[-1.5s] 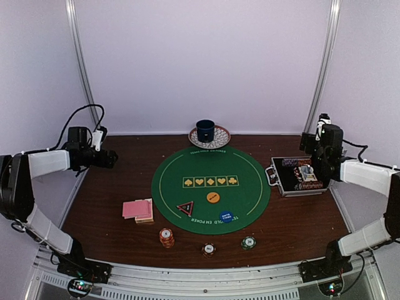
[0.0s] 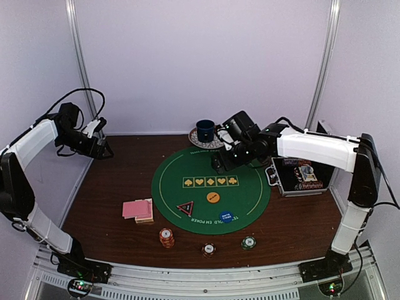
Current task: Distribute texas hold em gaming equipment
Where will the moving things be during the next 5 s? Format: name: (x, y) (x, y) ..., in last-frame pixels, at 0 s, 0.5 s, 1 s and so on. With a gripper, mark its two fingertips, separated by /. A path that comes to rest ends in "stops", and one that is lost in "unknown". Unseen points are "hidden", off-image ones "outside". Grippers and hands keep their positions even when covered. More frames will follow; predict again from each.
red and black triangular marker: (186, 208) (186, 208) (186, 208) (186, 208) hidden (162, 195) stops
robot's right gripper: (212, 166)/(233, 158) (188, 204)/(204, 192) (185, 217)/(196, 206) (182, 217)/(190, 210) (176, 210)/(182, 205) (167, 202)/(172, 197) (162, 199)/(175, 187) (182, 191)/(202, 176) (207, 207)/(227, 195) (209, 202)/(224, 196) (210, 199)/(222, 194)

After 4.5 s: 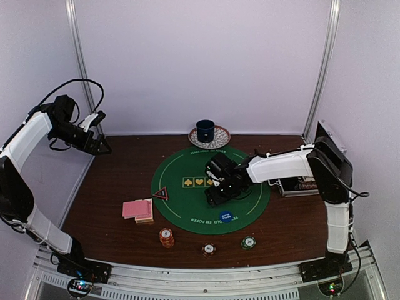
orange big blind button: hidden (216, 196) (218, 196) (218, 194) (217, 193) hidden hidden (203, 165) stops
robot's left gripper: (98, 148)/(111, 152) (97, 147)/(110, 151) (97, 146)/(110, 150) (97, 146)/(110, 150) (96, 144)/(109, 148) (96, 144)/(109, 148) (96, 145)/(109, 149) (97, 150)/(110, 155) (103, 161)/(114, 167) stops
robot's right gripper: (209, 202)/(224, 196) (210, 199)/(222, 194) (207, 190)/(223, 184) (215, 200)/(229, 195) (215, 195)/(221, 193) (206, 176)/(212, 174) (203, 168)/(212, 167) (208, 186)/(225, 181) (215, 218)/(231, 208) (227, 218)/(238, 211) (235, 218)/(249, 209)

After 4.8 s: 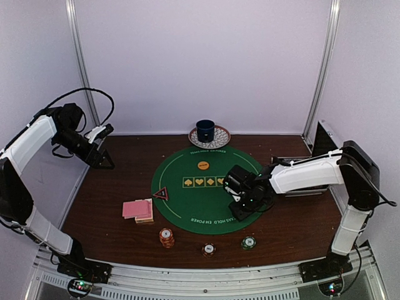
green poker chips: (249, 241) (249, 241) (249, 241) (249, 241) hidden hidden hidden hidden hidden hidden (216, 166)
robot's right gripper: (234, 216)/(244, 210) (238, 215)/(254, 205) (241, 236)/(257, 222) (242, 249)/(255, 235) (239, 247)/(251, 235) (242, 246)/(252, 237) (244, 245)/(251, 238) (231, 219)/(240, 213) (215, 167)/(224, 165) (214, 165)/(222, 163) (209, 166)/(224, 162)

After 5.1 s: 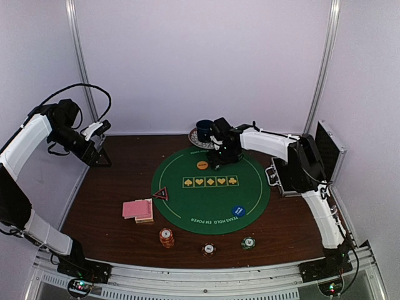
green poker chips: (249, 242) (249, 242) hidden hidden hidden hidden hidden hidden hidden hidden (174, 202)
green poker chips: (248, 243) (248, 243) hidden hidden hidden hidden (224, 235) stops
robot's right gripper: (211, 165)/(226, 161) (221, 204)/(239, 194) (237, 243)/(256, 230) (237, 247)/(253, 236) (238, 246)/(250, 238) (240, 246)/(249, 239) (225, 228)/(235, 221) (179, 207)/(187, 201) (168, 201)/(176, 196) (166, 205)/(180, 195) (208, 205)/(227, 193)

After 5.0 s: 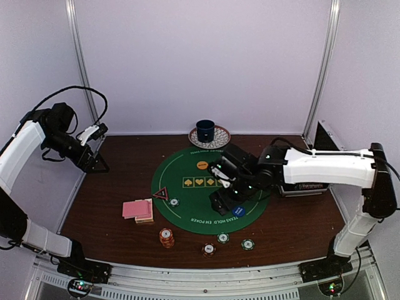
green poker chips: (223, 238) (223, 238) (223, 238) (223, 238) (223, 238) (223, 238) (223, 238) (223, 238) (225, 239) (230, 243) (234, 247)
green poker chips: (248, 244) (248, 244) hidden hidden hidden hidden (254, 207) (254, 207) (254, 207) hidden hidden
robot's right gripper: (213, 209)/(232, 196) (235, 243)/(255, 229) (238, 249)/(254, 238) (241, 247)/(250, 242) (242, 226)/(251, 220) (250, 207)/(259, 203) (245, 207)/(261, 200) (220, 216)/(233, 207) (213, 231)/(217, 228) (228, 238)/(230, 236) (243, 241)/(253, 233)

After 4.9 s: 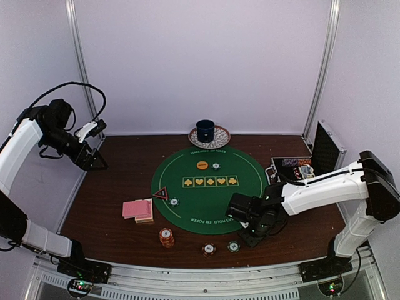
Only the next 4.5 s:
robot's right gripper: (247, 242)/(253, 236) (211, 240)/(226, 225) (203, 256)/(215, 239) (201, 258)/(211, 244) (202, 256)/(209, 246) (203, 255)/(210, 245) (202, 256)/(210, 245) (203, 254)/(210, 244) (200, 212)/(208, 204) (211, 167)/(219, 163)

